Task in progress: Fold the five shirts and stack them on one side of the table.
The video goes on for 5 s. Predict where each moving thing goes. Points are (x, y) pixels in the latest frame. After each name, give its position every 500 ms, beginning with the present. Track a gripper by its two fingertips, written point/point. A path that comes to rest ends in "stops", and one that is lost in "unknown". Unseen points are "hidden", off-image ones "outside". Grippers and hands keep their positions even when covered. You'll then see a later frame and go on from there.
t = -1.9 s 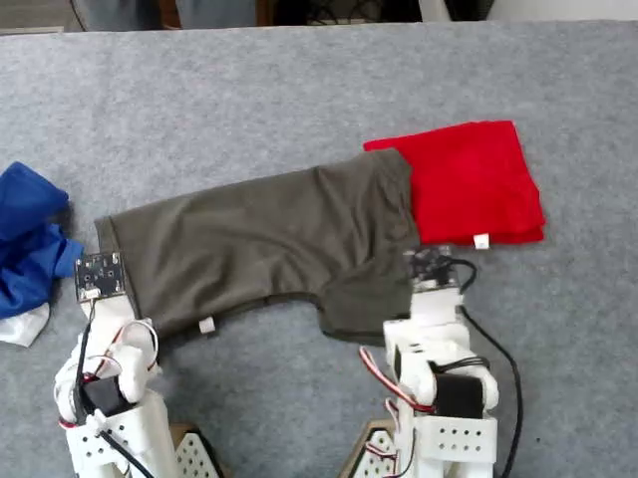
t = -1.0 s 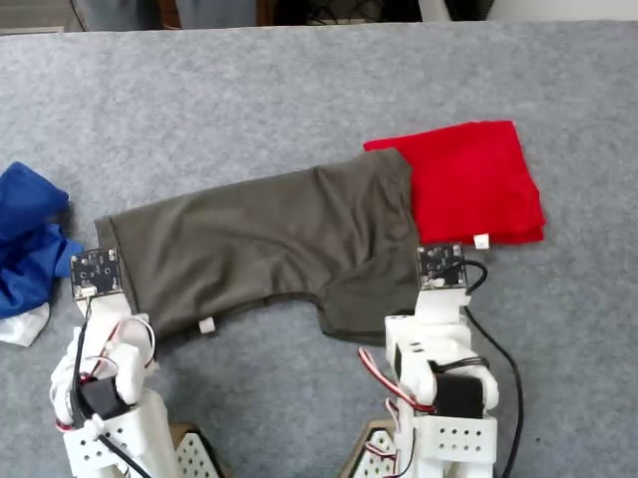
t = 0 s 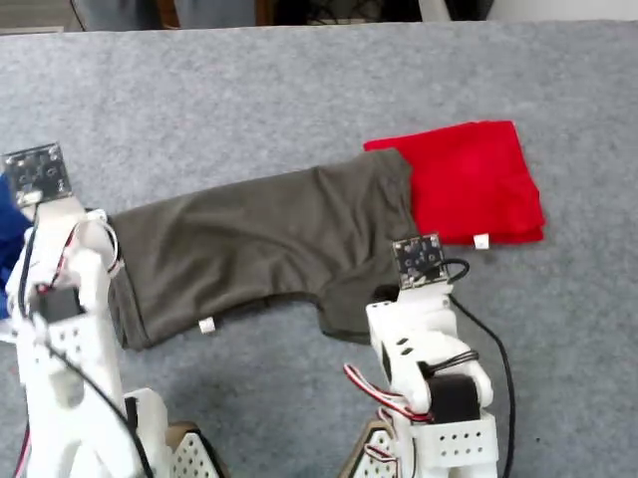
left gripper: (76, 230)/(112, 221) (87, 234)/(120, 223) (98, 237)/(128, 225) stops
right gripper: (394, 295)/(429, 289) (392, 298)/(427, 290) (391, 301)/(426, 291) (389, 302)/(424, 290) (366, 275)/(399, 256) (331, 251)/(352, 220) (325, 233)/(338, 201) (325, 237)/(337, 205) (326, 240)/(335, 209) stops

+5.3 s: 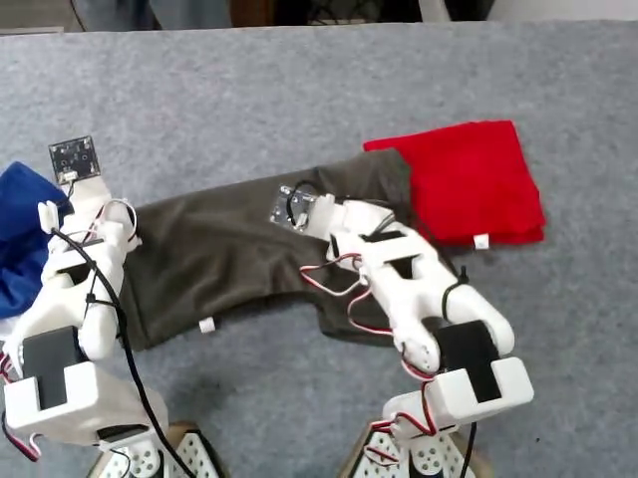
left gripper: (104, 238)/(132, 232) (103, 237)/(131, 230) (102, 236)/(130, 229) (90, 227)/(121, 218) (77, 211)/(110, 200) (87, 211)/(119, 202) (64, 184)/(95, 174) (11, 130)/(42, 116) (32, 144)/(65, 134) (72, 176)/(105, 171) (72, 209)/(108, 200)
right gripper: (325, 240)/(334, 210) (327, 238)/(336, 208) (330, 237)/(339, 207) (334, 227)/(344, 197) (341, 209)/(351, 179) (339, 199)/(351, 169) (342, 174)/(355, 143) (352, 136)/(367, 102) (361, 138)/(379, 110) (369, 150)/(391, 130) (385, 223)/(408, 202)

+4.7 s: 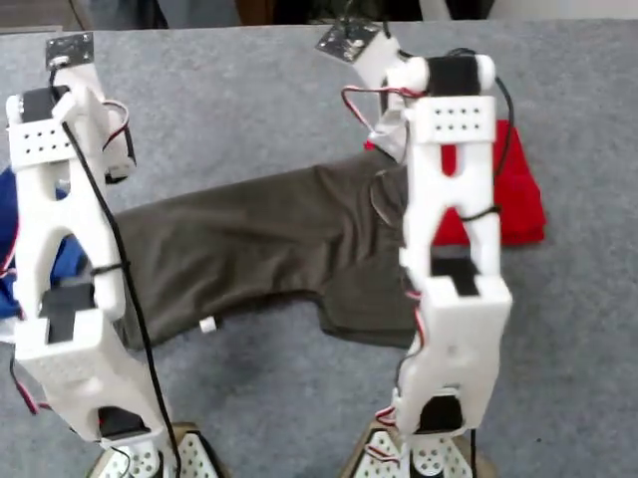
olive green T-shirt: (281, 246) (281, 246) (281, 246) (281, 246) (281, 246) (281, 246) (279, 247) (270, 250) (260, 254) stops
left gripper: (88, 188)/(122, 185) (62, 222)/(100, 210) (107, 321)/(141, 324) (108, 330)/(141, 332) (104, 334)/(134, 333) (97, 324)/(126, 322) (129, 316)/(156, 318) (111, 301)/(138, 299) (94, 285)/(120, 281) (98, 297)/(123, 292) (101, 310)/(126, 304)
right gripper: (373, 155)/(396, 138) (393, 269)/(416, 244) (424, 315)/(448, 296) (410, 324)/(436, 310) (399, 324)/(424, 314) (403, 322)/(424, 311) (402, 318)/(416, 300) (381, 318)/(392, 299) (361, 319)/(368, 298) (367, 319)/(376, 300) (374, 320)/(383, 302)

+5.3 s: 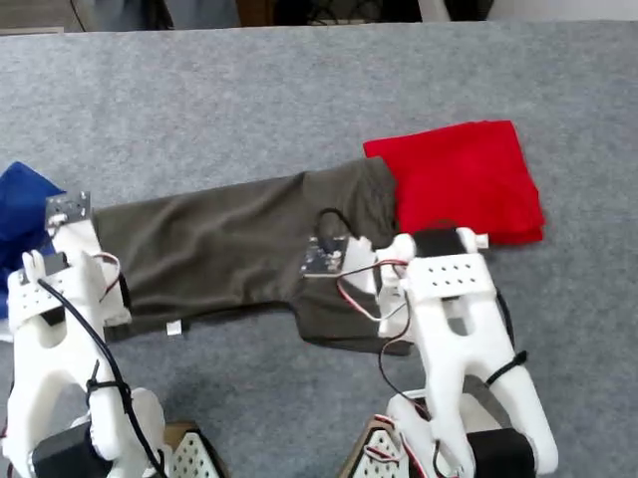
left gripper: (104, 318)/(128, 311) (108, 322)/(125, 314) (101, 313)/(114, 306) (93, 322)/(116, 312) (94, 337)/(117, 328) (101, 343)/(124, 334) (97, 340)/(120, 333) (88, 333)/(111, 327) (81, 344)/(105, 333) (89, 343)/(110, 331) (97, 339)/(115, 330)
right gripper: (378, 321)/(388, 303) (387, 322)/(393, 310) (393, 316)/(398, 308) (396, 308)/(401, 300) stops

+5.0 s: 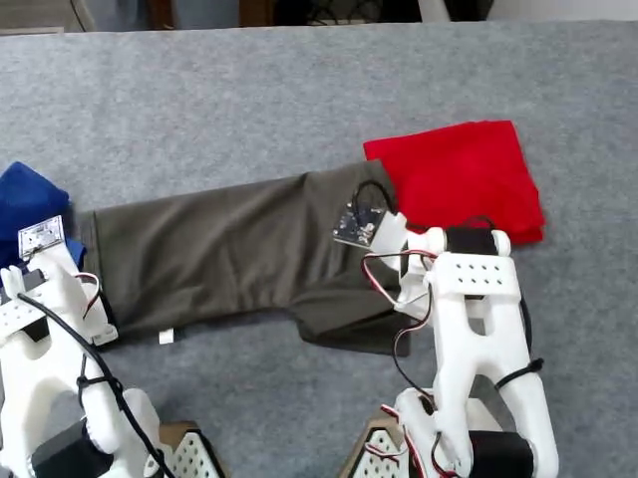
olive green T-shirt: (259, 255) (259, 255) (259, 255) (259, 255) (259, 255) (253, 215) (263, 190) (292, 223) (326, 339) (281, 301) (225, 188)
left gripper: (97, 339)/(115, 330) (93, 347)/(115, 337) (101, 343)/(118, 335) (98, 316)/(106, 312) (77, 264)/(85, 260) (47, 207)/(55, 202) outside outside outside outside (17, 121)/(25, 116)
right gripper: (396, 303)/(401, 295) (396, 303)/(401, 295) (396, 303)/(401, 295) (397, 279)/(402, 271) (400, 220)/(407, 212) (468, 84)/(479, 79) (577, 19)/(589, 17) (622, 24)/(636, 22) (625, 207)/(636, 203) (519, 166)/(529, 160) (384, 12)/(395, 4)

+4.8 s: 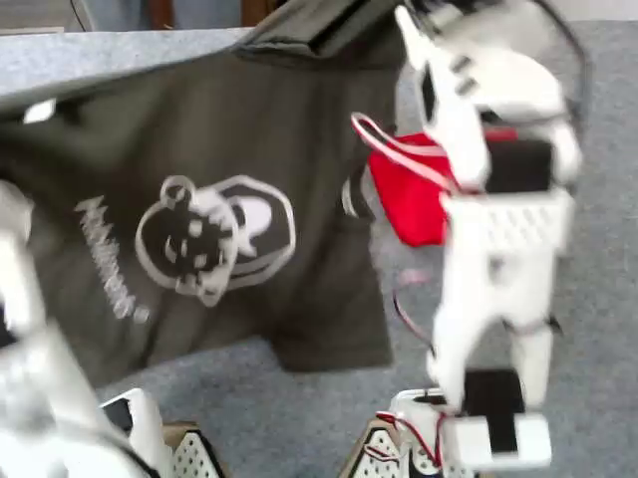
olive green T-shirt: (215, 197) (239, 185) (245, 216) (247, 235) (244, 238) (243, 239) (243, 239) (243, 239) (243, 239) (245, 239) (248, 238)
left gripper: (0, 131)/(8, 125) (45, 132)/(54, 128) (76, 219)/(85, 215) (94, 268)/(103, 265) (96, 274)/(105, 271) (97, 275)/(106, 272) (81, 283)/(105, 278) (59, 282)/(87, 272) (73, 253)/(100, 241) (79, 239)/(102, 225) (73, 222)/(94, 207)
right gripper: (399, 13)/(410, 5) (369, 38)/(379, 31) (379, 146)/(387, 138) (384, 233)/(391, 225) (383, 296)/(388, 288) (380, 313)/(385, 305) (380, 317)/(388, 295) (378, 285)/(390, 257) (353, 228)/(374, 205) (345, 192)/(368, 178) (357, 189)/(376, 177)

